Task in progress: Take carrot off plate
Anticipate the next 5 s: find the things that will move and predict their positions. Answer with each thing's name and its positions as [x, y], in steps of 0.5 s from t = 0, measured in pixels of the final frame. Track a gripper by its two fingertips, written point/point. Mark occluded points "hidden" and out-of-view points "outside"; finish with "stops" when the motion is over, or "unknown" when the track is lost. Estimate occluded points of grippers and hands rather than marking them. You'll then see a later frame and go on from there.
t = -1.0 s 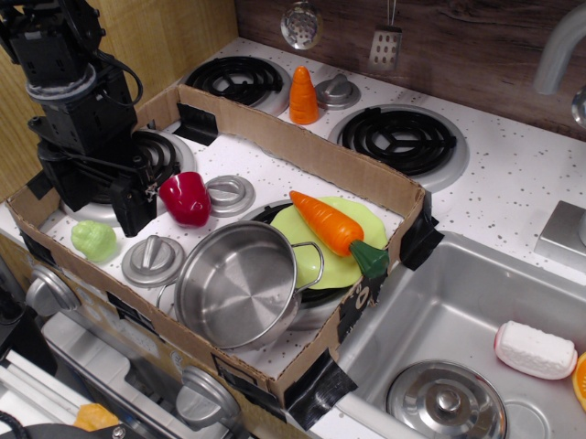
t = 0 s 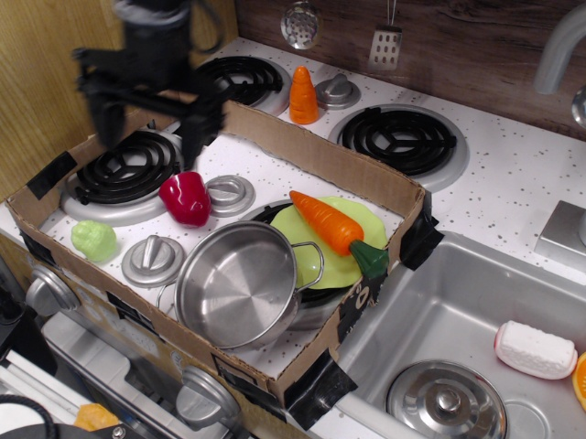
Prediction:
orange toy carrot with green stem: [337, 232] [337, 232] [337, 232] [337, 232] [337, 232] [339, 223] [342, 208] [313, 165] [251, 126] [255, 126] [259, 142]
black robot gripper: [109, 148]/[190, 161] [199, 149]/[281, 150] [273, 178]/[351, 169] [290, 224]/[361, 210] [299, 238]/[367, 224] [312, 233]/[356, 217] [317, 219]/[353, 201] [288, 177]/[323, 159] [229, 139]/[262, 122] [234, 139]/[262, 120] [239, 155]/[266, 136]

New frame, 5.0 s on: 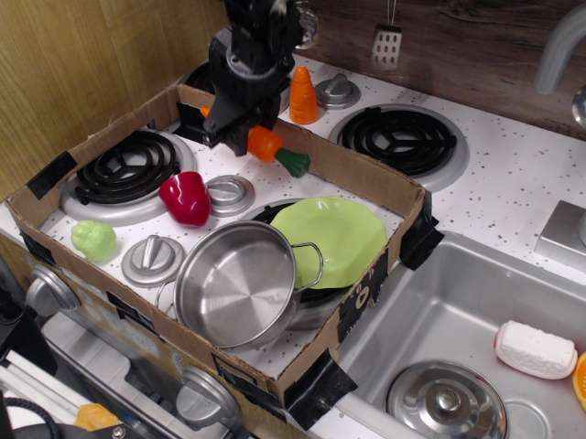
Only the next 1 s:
orange toy carrot with green stem: [259, 142] [258, 149] [251, 154]
black robot gripper: [239, 155]/[266, 136] [235, 164]/[268, 140] [223, 168]/[266, 140]

